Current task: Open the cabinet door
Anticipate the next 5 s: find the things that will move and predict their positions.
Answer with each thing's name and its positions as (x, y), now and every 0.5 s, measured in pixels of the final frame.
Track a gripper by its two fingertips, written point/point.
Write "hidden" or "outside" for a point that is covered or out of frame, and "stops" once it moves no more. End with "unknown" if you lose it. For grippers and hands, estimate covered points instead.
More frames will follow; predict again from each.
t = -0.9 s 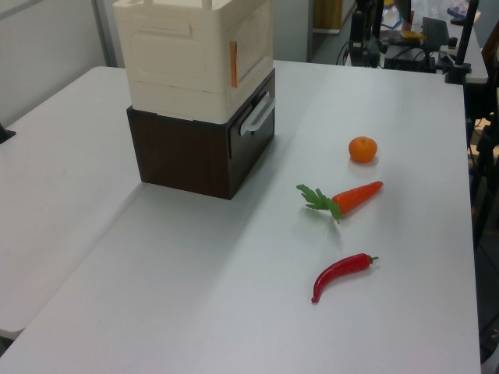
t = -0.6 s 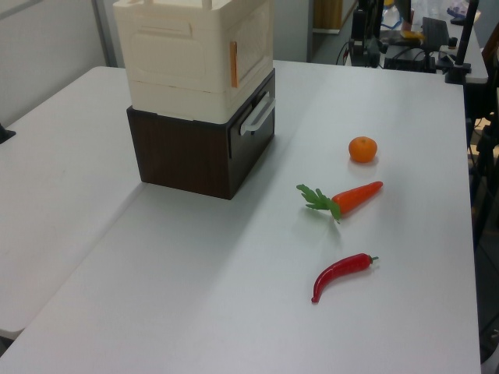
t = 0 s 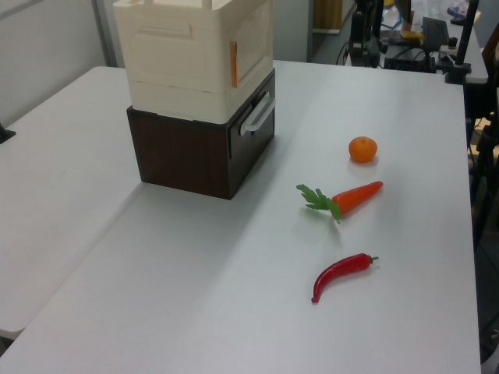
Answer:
cream cabinet door with orange handle: (249, 48) (249, 48) (249, 48) (249, 48) (249, 48) (251, 48) (257, 49) (266, 49) (275, 49) (280, 49) (296, 45)
gripper: (366, 42)/(358, 57) (330, 41)/(321, 56) (279, 43)/(263, 55) (250, 55)/(233, 68) (243, 60)/(233, 69) (238, 66)/(235, 68) (249, 67)/(247, 69) (282, 57)/(271, 68) (298, 16)/(281, 29) (279, 5)/(262, 16) (281, 37)/(264, 52)

